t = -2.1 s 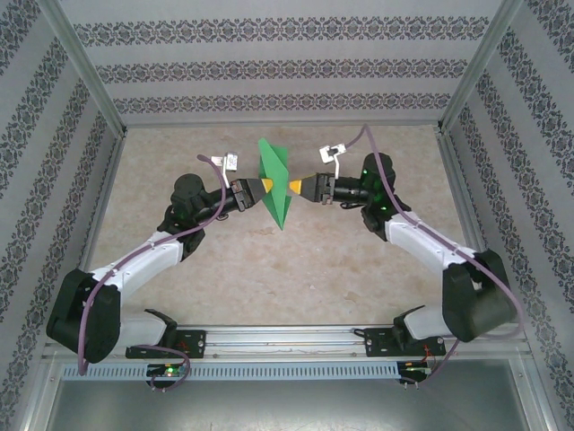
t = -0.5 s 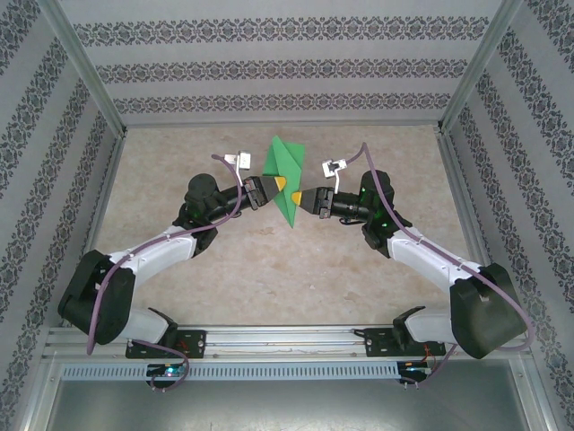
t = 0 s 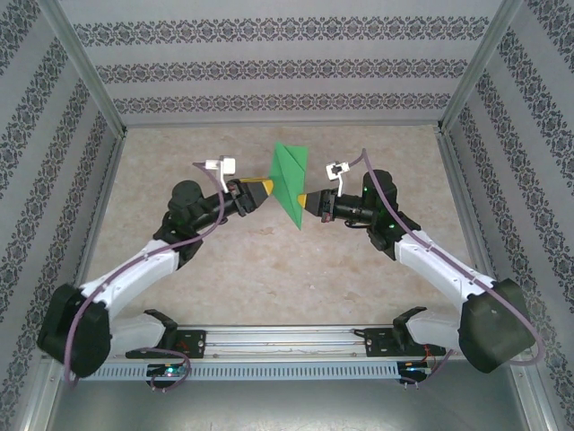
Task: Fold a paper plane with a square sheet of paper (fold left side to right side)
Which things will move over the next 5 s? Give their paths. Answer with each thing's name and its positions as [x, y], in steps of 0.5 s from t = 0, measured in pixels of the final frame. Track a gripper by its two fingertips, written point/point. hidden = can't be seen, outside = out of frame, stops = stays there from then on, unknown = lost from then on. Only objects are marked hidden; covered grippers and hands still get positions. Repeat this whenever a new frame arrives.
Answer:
green folded paper: [290, 180] [302, 181] [301, 200] [300, 220] [297, 222] stops
robot's left gripper: [266, 181]/[272, 183] [214, 189]/[237, 193] [180, 206]/[209, 203] [177, 209]/[206, 204] [175, 208]/[206, 203] [180, 208]/[211, 203] [202, 214]/[229, 212] [236, 218]/[256, 214] [269, 226]/[283, 221] [283, 216]/[288, 213] [286, 216]/[286, 215]
robot's right gripper: [298, 199]/[298, 199] [309, 199]/[309, 199] [306, 216]/[307, 216] [301, 233]/[304, 231] [289, 244]/[301, 234] [283, 238]/[308, 225] [296, 220]/[325, 214] [322, 209]/[343, 217] [323, 213]/[340, 221] stops

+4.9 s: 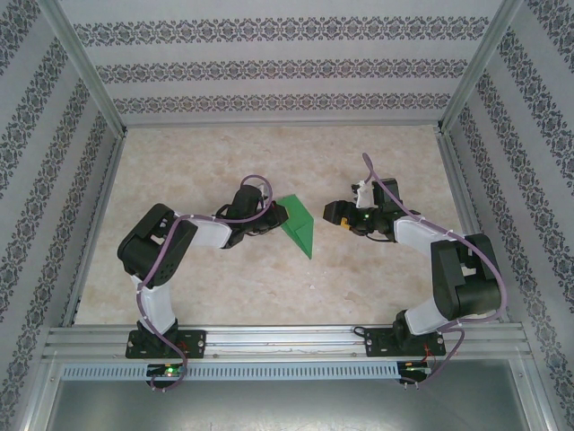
green folded paper: [297, 224] [298, 228] [299, 232] [299, 235] [298, 239] [296, 241] stops
robot's left gripper: [286, 215]/[287, 214] [286, 215]/[286, 215] [291, 222]/[291, 222] [291, 224]/[291, 224] [290, 228]/[290, 228] [283, 232]/[286, 231] [262, 225]/[271, 225] [280, 245]/[292, 252] [298, 255]/[311, 266] [291, 259]/[304, 269] [291, 260]/[297, 265]
robot's right gripper: [323, 215]/[338, 222] [318, 213]/[330, 219] [306, 225]/[315, 229] [305, 221]/[310, 223] [306, 217]/[310, 218] [306, 222]/[306, 222] stops

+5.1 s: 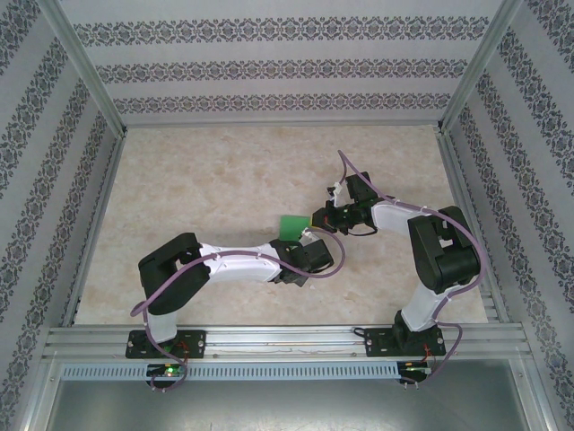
green folded paper: [292, 243] [291, 245] [290, 243] [297, 239] stops
robot's left gripper: [291, 261]/[296, 264] [291, 261]/[291, 261] [290, 258]/[290, 258] [301, 250]/[301, 250] [305, 249]/[305, 249] [305, 248]/[305, 248] [304, 245]/[304, 245] [305, 245]/[305, 245] [304, 246]/[304, 246] stops
robot's right gripper: [310, 225]/[310, 225] [310, 224]/[313, 226] [330, 212]/[340, 217] [324, 220]/[333, 225] [313, 223]/[321, 228] [310, 226]/[318, 231] [306, 228]/[314, 233] [304, 230]/[311, 235] stops

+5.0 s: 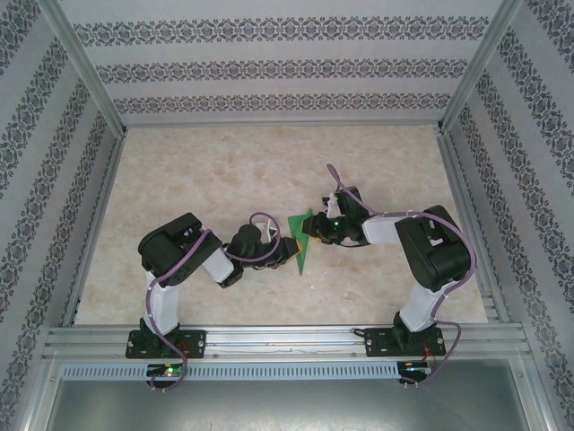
robot's left gripper: [300, 248]/[301, 247] [291, 243]/[295, 239] [295, 238]/[299, 234] [295, 237]/[296, 236] stops

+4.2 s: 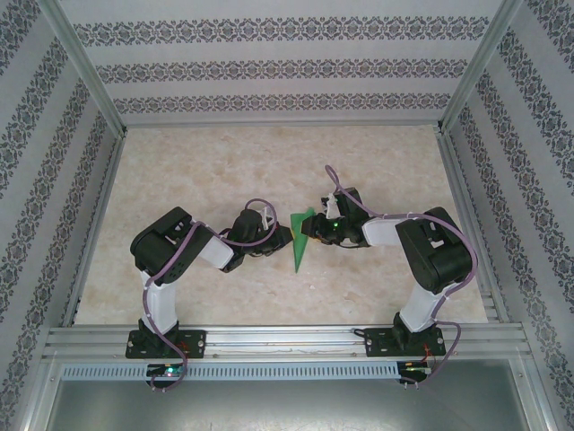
robot's right gripper: [300, 231]/[307, 235] [301, 231]/[307, 234] [303, 231]/[309, 234] [308, 228]/[310, 230] [305, 227]/[306, 227] [306, 230]/[307, 230] [307, 232]/[307, 232] [310, 220]/[317, 224] [308, 219]/[316, 223] [302, 218]/[312, 222] [299, 216]/[309, 221]

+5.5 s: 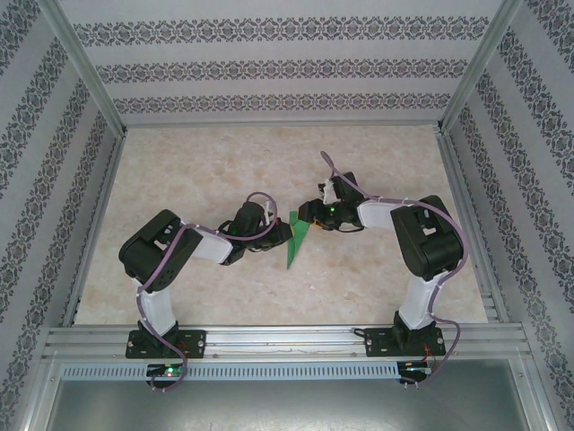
robot's left gripper: [292, 232]/[292, 232] [290, 230]/[290, 230] [290, 230]/[290, 230] [288, 230]/[288, 230] [288, 230]/[288, 230] [288, 229]/[289, 229] [277, 231]/[284, 229] [279, 239]/[289, 236] [283, 240]/[294, 238] stops

